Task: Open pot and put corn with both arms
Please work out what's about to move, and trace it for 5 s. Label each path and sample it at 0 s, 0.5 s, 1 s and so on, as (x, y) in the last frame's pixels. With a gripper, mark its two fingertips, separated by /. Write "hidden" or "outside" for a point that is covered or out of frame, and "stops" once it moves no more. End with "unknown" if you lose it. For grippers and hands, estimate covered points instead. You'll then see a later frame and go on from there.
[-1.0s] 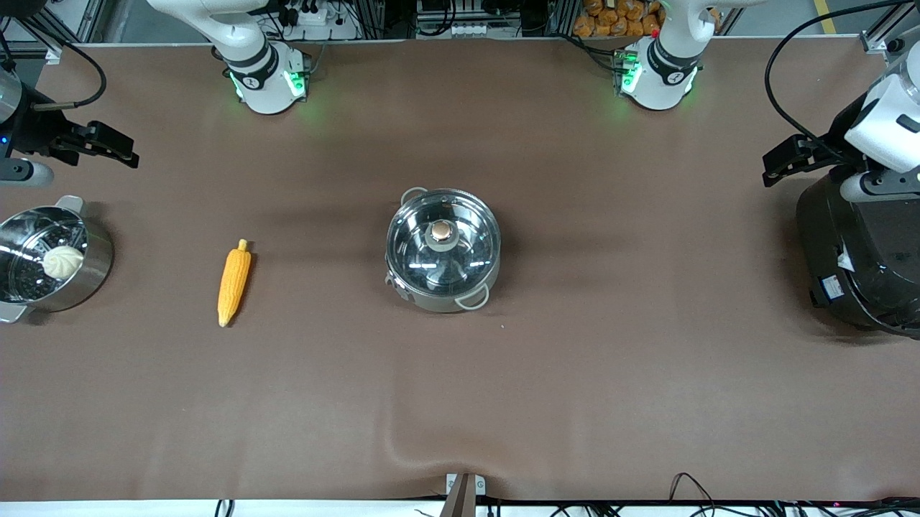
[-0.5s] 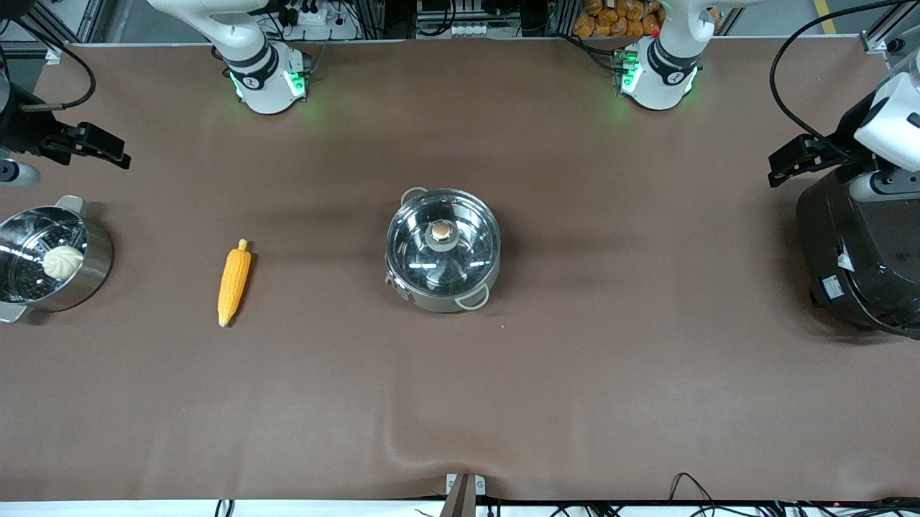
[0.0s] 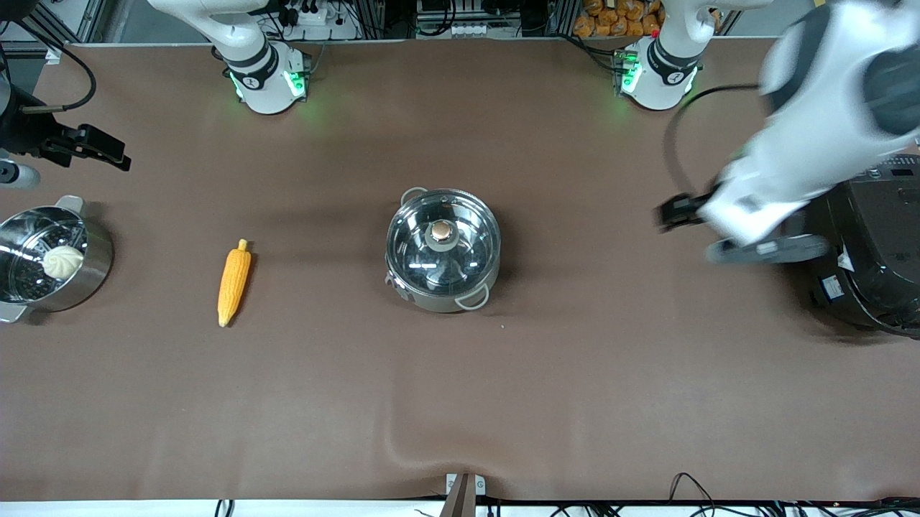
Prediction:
yellow corn cob: (233, 283) (233, 283) (233, 283) (233, 283) (233, 283) (233, 283) (234, 284) (234, 287) (233, 288) (286, 263) (356, 236)
glass pot lid with knob: (443, 241) (443, 241) (443, 241) (443, 241) (443, 241) (443, 241) (454, 235) (543, 225) (666, 240) (670, 255) (659, 255)
robot's left gripper: (666, 228)/(721, 226) (483, 250)/(526, 231) (437, 256)/(471, 233) (432, 249)/(463, 228) (431, 246)/(459, 227) (432, 241)/(451, 229) (436, 234)/(454, 222) (528, 220)/(551, 206) (663, 240)/(690, 231) (666, 255)/(689, 249) (654, 254)/(674, 248)
robot's right gripper: (73, 162)/(128, 166) (92, 206)/(143, 210) (154, 257)/(197, 260) (187, 279)/(226, 281) (201, 285)/(238, 287) (206, 286)/(242, 287) (222, 289)/(239, 289) (224, 292)/(241, 292) (225, 294)/(239, 294) (276, 269)/(292, 271) (346, 239)/(362, 242)

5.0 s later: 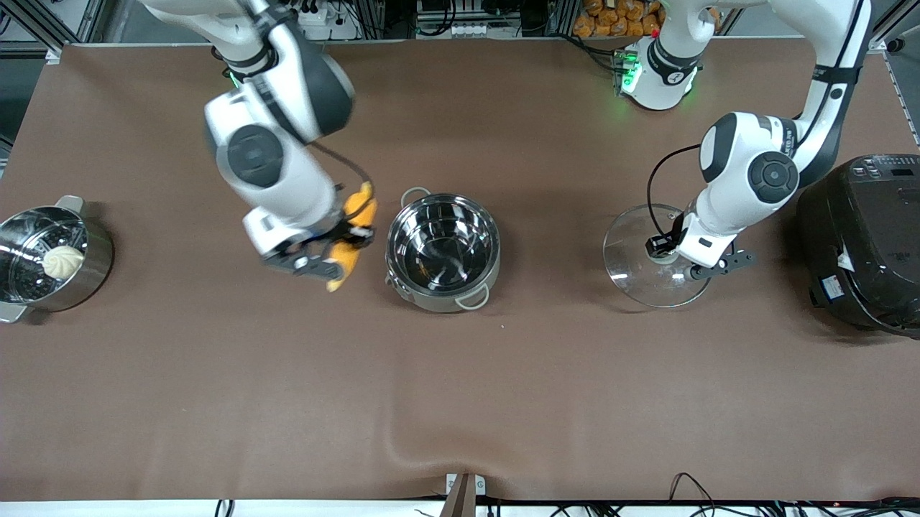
yellow corn cob: (351, 237) (419, 230) (434, 238) (438, 245) stops
robot's left gripper: (654, 254)/(674, 248) (659, 251)/(678, 244) (663, 258)/(680, 251) (665, 267)/(697, 255) (715, 251)/(758, 236) (736, 229)/(785, 217) (748, 202)/(802, 191) (767, 178)/(826, 170) (776, 174)/(837, 167) (786, 169)/(846, 164) (784, 168)/(845, 162)
robot's right gripper: (339, 242)/(355, 245) (411, 230)/(425, 235) (427, 243)/(441, 247) (428, 244)/(442, 249) (408, 249)/(446, 265) (339, 230)/(382, 250) (202, 193)/(255, 205) (80, 196)/(138, 199) (51, 190)/(110, 189) stops

